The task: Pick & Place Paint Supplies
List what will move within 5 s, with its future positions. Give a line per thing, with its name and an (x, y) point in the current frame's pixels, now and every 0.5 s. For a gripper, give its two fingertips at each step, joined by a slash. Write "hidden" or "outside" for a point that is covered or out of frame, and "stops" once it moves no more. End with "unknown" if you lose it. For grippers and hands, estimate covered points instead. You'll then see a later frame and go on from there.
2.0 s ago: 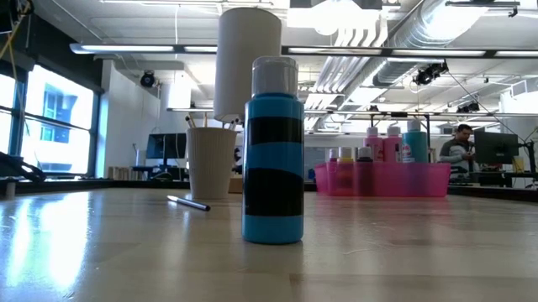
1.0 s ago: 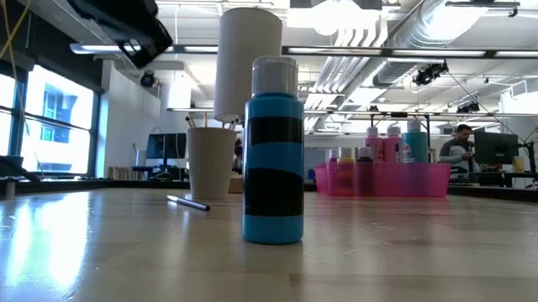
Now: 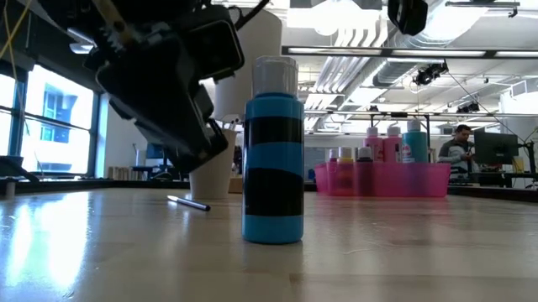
blue paint bottle with black stripes: (273, 153) (273, 153) (310, 154) (327, 155) (353, 157) (383, 160) (382, 163) (378, 166) (373, 168) stops
robot's left gripper: (198, 143)/(198, 143) (226, 154)/(226, 154) (283, 173)/(283, 173) (315, 173)/(315, 173) (379, 179)/(379, 179) (402, 186)/(402, 186) (391, 186)/(391, 186) (380, 182)/(380, 182) (374, 168)/(374, 168) (385, 173)/(385, 173) (407, 169)/(407, 169)
robot's right gripper: outside outside (338, 2)/(338, 2) outside outside stops

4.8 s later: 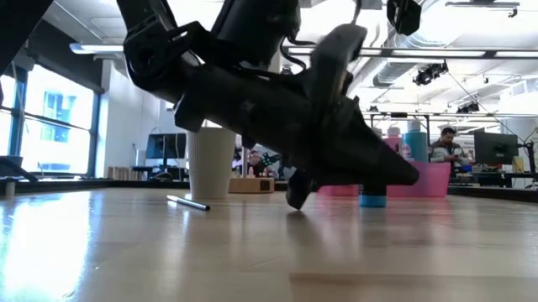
robot's left gripper: (401, 177)/(401, 177) (400, 127)/(400, 127) (305, 35)/(305, 35) outside outside outside outside stops
robot's right gripper: outside outside outside outside outside (356, 34)/(356, 34) (350, 38)/(350, 38) (366, 74)/(366, 74) (352, 74)/(352, 75) (352, 65)/(347, 80) (354, 94)/(349, 105)

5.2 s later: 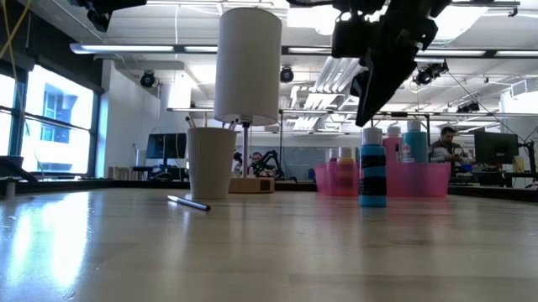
blue paint bottle with black stripes: (372, 169) (372, 169) (372, 169) (372, 169) (372, 169) (372, 169) (372, 169) (372, 169) (371, 169) (371, 169) (367, 149)
robot's left gripper: (146, 0)/(146, 0) (146, 2)/(146, 2) (144, 11)/(144, 11) stops
robot's right gripper: (363, 111)/(358, 121) (365, 122)/(360, 129) (373, 133)/(366, 140) (369, 133)/(363, 140) (367, 134)/(362, 141) (368, 134)/(362, 141) (368, 134)/(362, 141) (367, 135)/(363, 139) (368, 134)/(364, 139) (366, 136)/(362, 140) (365, 122)/(363, 128)

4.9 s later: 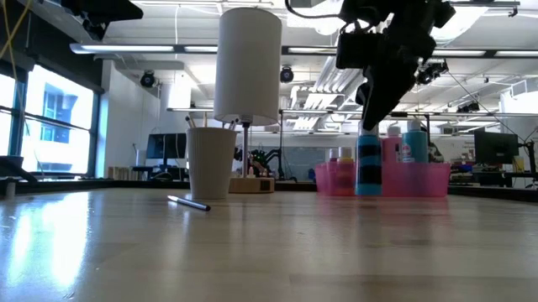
blue paint bottle with black stripes: (368, 159) (362, 106) (343, 69) (337, 100) (343, 112) (350, 124) (355, 136) (354, 144) (352, 148) (354, 152) (359, 168)
robot's right gripper: (364, 128)/(361, 133) (361, 82)/(361, 87) (345, 46)/(348, 52) (337, 79)/(341, 83) (333, 104)/(338, 107) (336, 110)/(340, 111) (347, 115)/(352, 116) (349, 127)/(355, 128) (346, 130)/(354, 131) (349, 136)/(356, 137) (353, 147)/(361, 147)

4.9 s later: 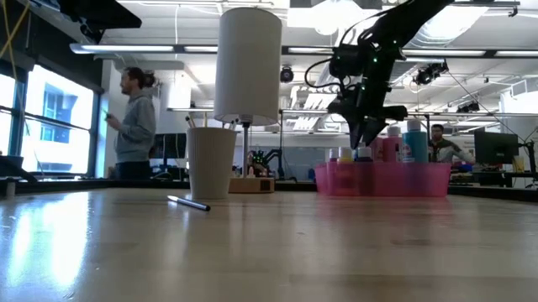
robot's left gripper: (141, 24)/(141, 24) (140, 27)/(140, 27) (140, 27)/(140, 27) (140, 27)/(140, 27) (140, 27)/(140, 27) (138, 29)/(138, 29) (140, 25)/(140, 25) (140, 24)/(140, 24) (140, 27)/(139, 20) (129, 36)/(128, 29) (129, 36)/(128, 29)
robot's right gripper: (353, 146)/(361, 146) (350, 146)/(360, 147) (349, 142)/(358, 143) (335, 95)/(343, 99) (312, 37)/(317, 48) (311, 20)/(311, 21) (309, 6)/(309, 8) outside (272, 7)/(273, 23) (306, 29)/(311, 41) (455, 68)/(458, 69)

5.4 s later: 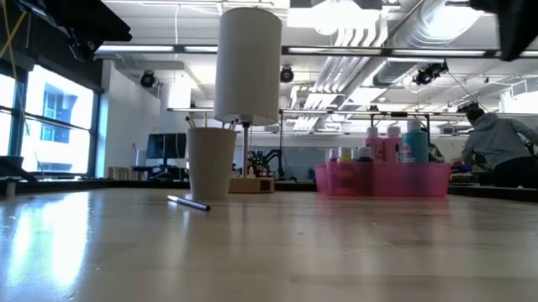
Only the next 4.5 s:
black-handled paintbrush: hidden hidden hidden hidden hidden hidden (494, 228) (460, 234) (448, 239) (449, 239)
robot's right gripper: (507, 56)/(507, 56) (529, 59)/(530, 60) outside outside outside (533, 224)/(533, 224) (426, 211)/(426, 211) (389, 188)/(389, 188) (523, 129)/(523, 129) (536, 221)/(536, 222)

